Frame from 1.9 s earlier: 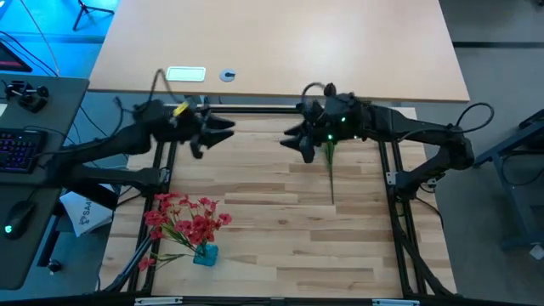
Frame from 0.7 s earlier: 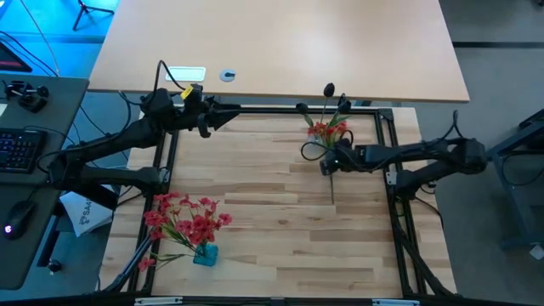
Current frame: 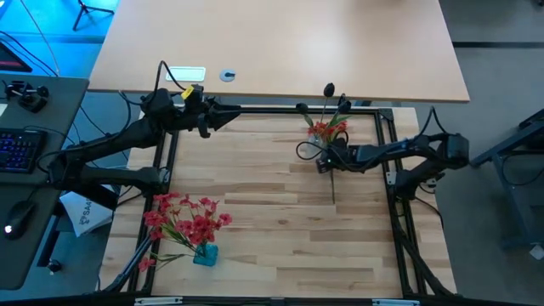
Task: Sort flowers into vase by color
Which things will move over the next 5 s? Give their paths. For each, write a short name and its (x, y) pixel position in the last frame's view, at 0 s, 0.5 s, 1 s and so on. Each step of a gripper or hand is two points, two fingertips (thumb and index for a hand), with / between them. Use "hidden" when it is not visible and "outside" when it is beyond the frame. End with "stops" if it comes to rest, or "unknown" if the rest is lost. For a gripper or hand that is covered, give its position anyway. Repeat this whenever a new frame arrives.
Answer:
red-orange flower sprig: (329, 148) (341, 151) (346, 173) (333, 212) (300, 224) (249, 245) (215, 255) (196, 244) (194, 238) (183, 248) (178, 248)
hand on the right: outside (442, 11)/(434, 11) (453, 38)/(444, 36) (461, 55)/(452, 54) (457, 50)/(449, 52) (457, 45)/(449, 48) (469, 52)/(461, 55) (484, 61)/(475, 65) outside outside outside
robot's left gripper: (241, 108)/(240, 112) (241, 113)/(240, 117) (242, 114)/(240, 118) (242, 114)/(240, 118) (241, 127)/(237, 129) (215, 134)/(207, 140) (206, 134)/(198, 139) stops
robot's right gripper: (325, 159)/(335, 157) (340, 162)/(340, 162) (358, 179)/(358, 179) (353, 224)/(353, 224) (319, 239)/(319, 239) (267, 260)/(267, 260) (220, 259)/(220, 259) (200, 252)/(200, 252) (199, 248)/(199, 248) (188, 256)/(188, 256) (183, 253)/(183, 253)

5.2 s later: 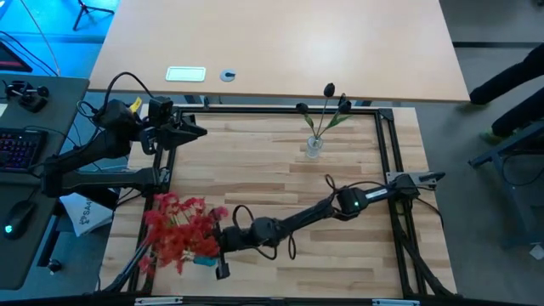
red-orange flower sprig: (180, 243) (176, 245) (173, 245) (175, 246) (185, 254) stops
hand on the right: outside outside outside outside outside outside (464, 12)/(466, 19) (504, 9)/(509, 13) outside outside outside
robot's left gripper: (207, 132)/(199, 136) (207, 132)/(199, 136) (207, 132)/(198, 136) (207, 132)/(198, 136) (206, 133)/(198, 136) (206, 133)/(198, 136) (205, 136)/(196, 140) (202, 148)/(191, 154) (224, 120)/(221, 128) (265, 121)/(263, 127) (239, 135)/(241, 143)
robot's right gripper: (187, 248)/(187, 248) (185, 250)/(185, 250) (185, 254)/(184, 250) (185, 264)/(184, 250) (196, 271)/(193, 253) (209, 258)/(206, 241) (244, 243)/(240, 226) (298, 229)/(293, 213) (327, 182)/(333, 167) (347, 189)/(349, 176) (327, 171)/(328, 161)

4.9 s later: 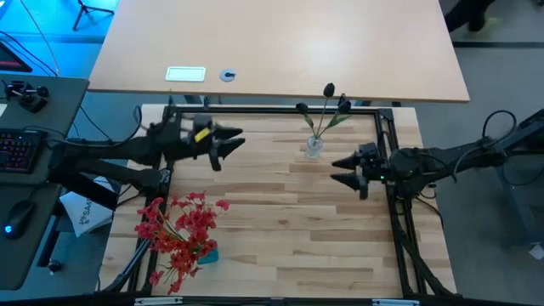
robot's left gripper: (243, 130)/(246, 138) (216, 145)/(216, 150) (209, 159)/(209, 159) (210, 161)/(210, 161) (210, 160)/(210, 160) (210, 160)/(210, 160) (211, 161)/(211, 161) (213, 164)/(213, 164) stops
robot's right gripper: (332, 176)/(333, 165) (325, 156)/(325, 146) (325, 155)/(325, 155) (329, 173)/(329, 173) (340, 181)/(340, 181) (336, 190)/(336, 190) (344, 188)/(344, 188) (345, 178)/(345, 178) stops

